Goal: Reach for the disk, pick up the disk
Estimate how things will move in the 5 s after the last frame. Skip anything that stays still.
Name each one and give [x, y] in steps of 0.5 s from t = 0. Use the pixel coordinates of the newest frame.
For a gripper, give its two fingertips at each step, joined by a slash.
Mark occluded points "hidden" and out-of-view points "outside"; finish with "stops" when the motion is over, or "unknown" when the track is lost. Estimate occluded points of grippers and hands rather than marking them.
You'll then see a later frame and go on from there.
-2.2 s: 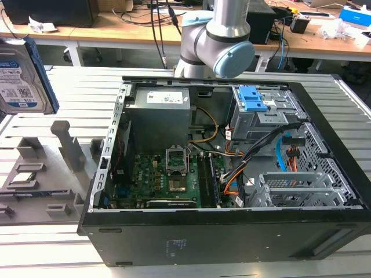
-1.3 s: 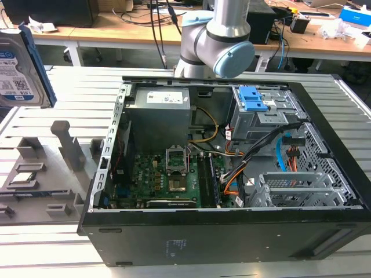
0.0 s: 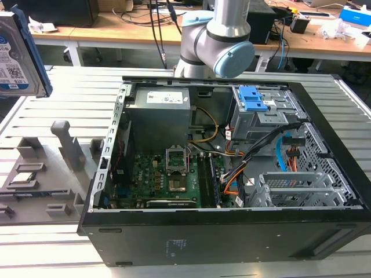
hard disk in blue caddy: [6, 56] [5, 52] [3, 47] [2, 42] [1, 36] [0, 31] [0, 31] [1, 31] [4, 31] [10, 31] [16, 31]

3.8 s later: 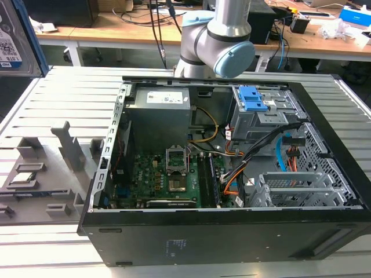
hard disk in blue caddy: [1, 31] [7, 31] [13, 31] [19, 31] [25, 31] [36, 31] [48, 32] [58, 32] [68, 32] [77, 33] [85, 33]
black robot gripper: outside outside outside outside outside [3, 12]/[8, 4] [13, 12]/[18, 4] [26, 13]/[30, 5] [37, 14]/[41, 5] [47, 14]/[51, 5] [57, 14]/[60, 6]

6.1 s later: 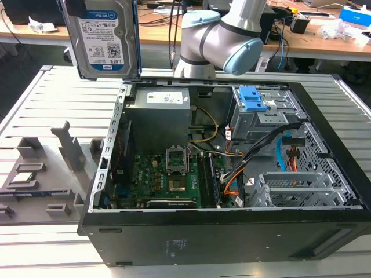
hard disk in blue caddy: [104, 34] [119, 34] [131, 34] [141, 35] [149, 35] [158, 35] [167, 35] [177, 36] [187, 36] [197, 36] [205, 37]
black robot gripper: [78, 16]/[81, 7] [94, 16]/[96, 8] [108, 17]/[110, 8] [118, 18]/[119, 9] [127, 18]/[128, 9] [137, 18]/[138, 10] [147, 19]/[147, 10] [158, 19]/[158, 10] [169, 20]/[169, 11] [180, 20]/[179, 11] [190, 20]/[189, 12]

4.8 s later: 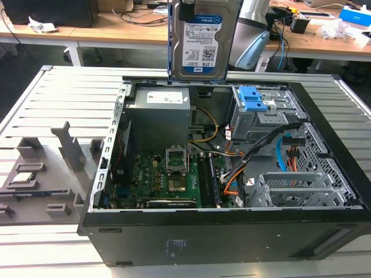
hard disk in blue caddy: [202, 37] [210, 37] [219, 37] [227, 38] [233, 38] [234, 39] [236, 43] [238, 47] [240, 50] [241, 53] [243, 56]
black robot gripper: [186, 20]/[185, 12] [195, 21]/[194, 12] [204, 21]/[203, 13] [214, 22]/[212, 13] [220, 22]/[218, 14] [221, 23]/[219, 14] [223, 27]/[221, 18] [224, 31]/[222, 22] [225, 34]/[223, 25] [227, 37]/[224, 28] [228, 40]/[225, 30]

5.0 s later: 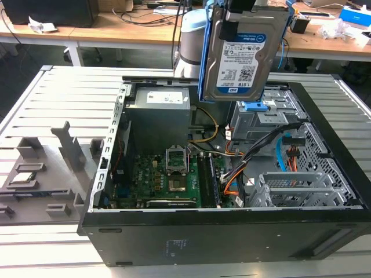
hard disk in blue caddy: [243, 56] [245, 59] [247, 63] [249, 65] [250, 68] [251, 71] [253, 73] [254, 76] [256, 79] [258, 83] [259, 86]
black robot gripper: [228, 40]/[225, 30] [229, 44]/[227, 33] [230, 47]/[228, 36] [232, 50]/[230, 39] [233, 52]/[230, 42] [234, 55]/[231, 44] [235, 57]/[232, 46] [236, 61]/[233, 50] [238, 64]/[235, 53] [239, 68]/[236, 56] [240, 71]/[237, 59]

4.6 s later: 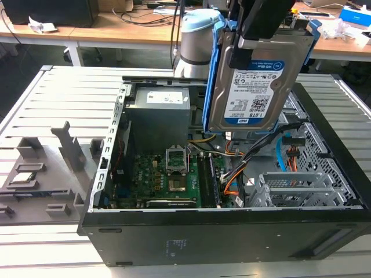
hard disk in blue caddy: [258, 83] [260, 86] [261, 90] [263, 93] [264, 96] [266, 98] [268, 102] [271, 107] [275, 109] [282, 110] [293, 110]
black robot gripper: [239, 68]/[236, 57] [240, 71]/[237, 60] [242, 74]/[239, 63] [243, 78]/[240, 65] [245, 81]/[241, 68] [246, 84]/[242, 71] [247, 87]/[243, 75] [249, 93]/[246, 80] [253, 95]/[250, 82] [262, 95]/[258, 82] [275, 96]/[271, 82]

